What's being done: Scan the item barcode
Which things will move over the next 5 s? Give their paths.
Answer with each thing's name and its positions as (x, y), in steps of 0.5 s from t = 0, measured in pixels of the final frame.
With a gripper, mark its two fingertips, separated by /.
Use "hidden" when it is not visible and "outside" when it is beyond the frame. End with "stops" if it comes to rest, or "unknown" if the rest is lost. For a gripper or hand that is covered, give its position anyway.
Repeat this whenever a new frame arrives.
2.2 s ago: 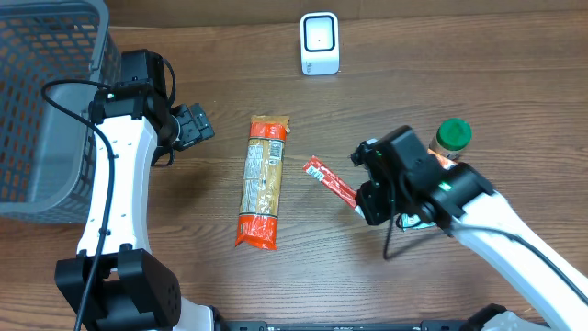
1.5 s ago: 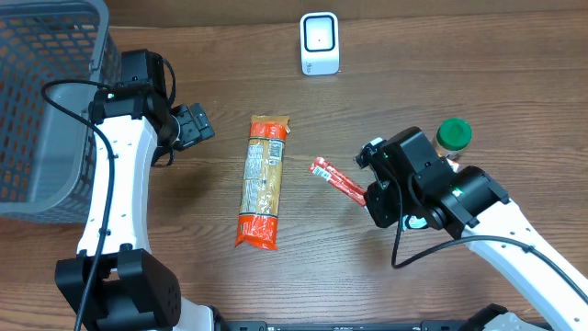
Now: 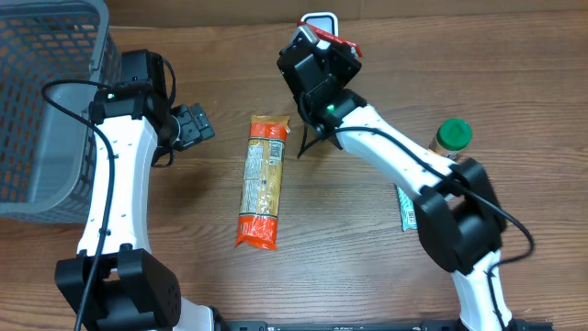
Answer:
red stick sachet: (330, 38) (338, 40) (345, 23) (335, 18) (334, 36) (333, 18) (344, 30) (372, 86) (399, 142) (416, 176) hidden
robot's right gripper: (348, 48)/(348, 48) (356, 49)/(356, 49) (362, 34)/(362, 34) (354, 28)/(354, 28) (353, 44)/(353, 44) (360, 28)/(360, 28) (345, 39)/(345, 39) (430, 110)/(430, 110) (424, 177)/(424, 177) (422, 191)/(434, 193) (411, 184)/(435, 188)

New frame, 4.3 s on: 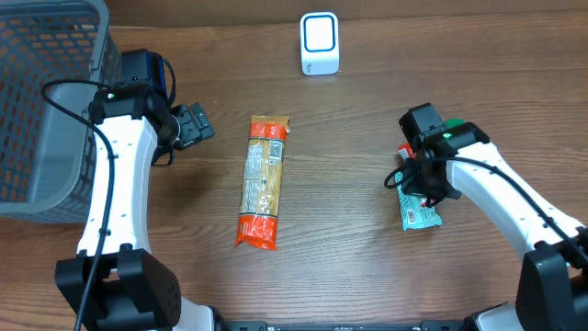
red stick sachet: (416, 176) hidden hidden hidden (403, 188) stops
spaghetti pack with orange ends: (263, 182) (263, 182) (263, 182) (263, 182) (263, 182) (266, 182) (279, 180) (280, 180) (284, 182) (296, 190) (303, 194)
robot's right gripper: (425, 190)/(425, 190) (416, 188)/(440, 191) (386, 173)/(409, 178) (301, 178)/(325, 179) (254, 198)/(285, 194) (256, 198)/(294, 190) (305, 203)/(347, 191) (283, 194)/(322, 178) (274, 223)/(310, 204) (314, 235)/(330, 225) (326, 237)/(352, 217)

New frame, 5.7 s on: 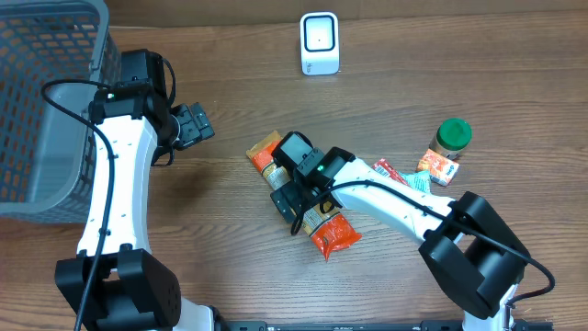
spaghetti pack with orange ends: (303, 194) (297, 199) (277, 208) (277, 208) (277, 208) (277, 208) (277, 208) (285, 208) (298, 208) (311, 208) (313, 208)
robot's right gripper: (284, 208)/(318, 184) (288, 216)/(321, 196) (261, 227)/(300, 218) (270, 195)/(312, 193) (267, 199)/(308, 195) (268, 192)/(310, 190) (258, 207)/(293, 202) (262, 207)/(294, 202) (276, 216)/(298, 210) (315, 218)/(336, 203) (295, 215)/(321, 193)

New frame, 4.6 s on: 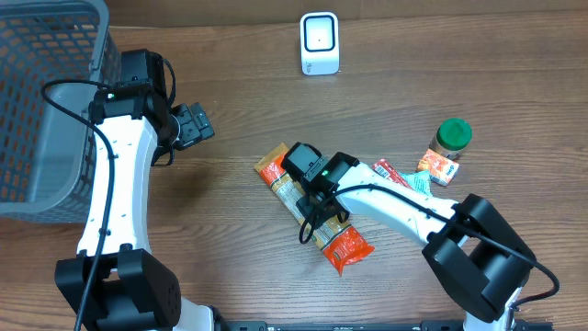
spaghetti pack with orange ends: (313, 208) (313, 208) (312, 206) (310, 202) (308, 197) (306, 197) (308, 176) (304, 118) (293, 61) (289, 19) (303, 39)
robot's right gripper: (313, 216)/(334, 200) (296, 216)/(323, 194) (299, 225)/(324, 203) (306, 221)/(319, 211) (292, 198)/(322, 195) (291, 198)/(318, 196) (309, 190)/(312, 190) (299, 105)/(302, 107) (292, 39)/(294, 42) (296, 4)/(296, 8) (307, 36)/(307, 38)

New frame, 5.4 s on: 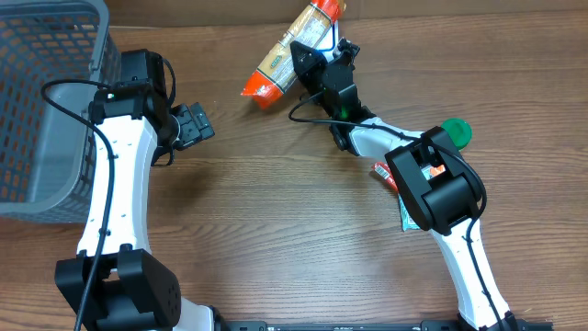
red stick sachet: (403, 188) (403, 188) (403, 188) (403, 188) (403, 188) (403, 188) (403, 188) (406, 190) (414, 194) (418, 196) (418, 196)
spaghetti pack with orange ends: (296, 47) (294, 47) (293, 46) (293, 40) (302, 56) (326, 105) (351, 154) (378, 181) (389, 187) stops
teal packet: (417, 200) (417, 200) (417, 200) (417, 200) (417, 200) (417, 200) (417, 200) (418, 200) (425, 203) stops
robot's right gripper: (297, 44)/(298, 46) (297, 51)/(298, 53) (294, 42)/(294, 44) (296, 39)/(297, 40) (295, 36)/(296, 38) (311, 67)/(314, 68) (348, 147)/(351, 148) (371, 177)/(375, 177) (382, 181)/(406, 180) (370, 161)/(416, 162) (370, 161)/(416, 162)

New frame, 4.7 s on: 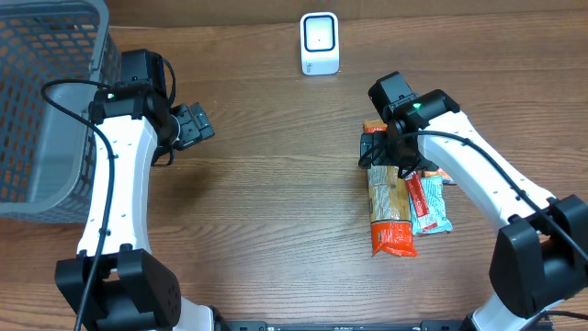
robot's right gripper: (370, 161)/(416, 162) (370, 161)/(416, 162) (368, 156)/(413, 157) (384, 129)/(437, 132) (458, 150)/(517, 150) (499, 190)/(552, 194) (513, 186)/(559, 175) (470, 180)/(516, 172) (443, 187)/(487, 186) stops

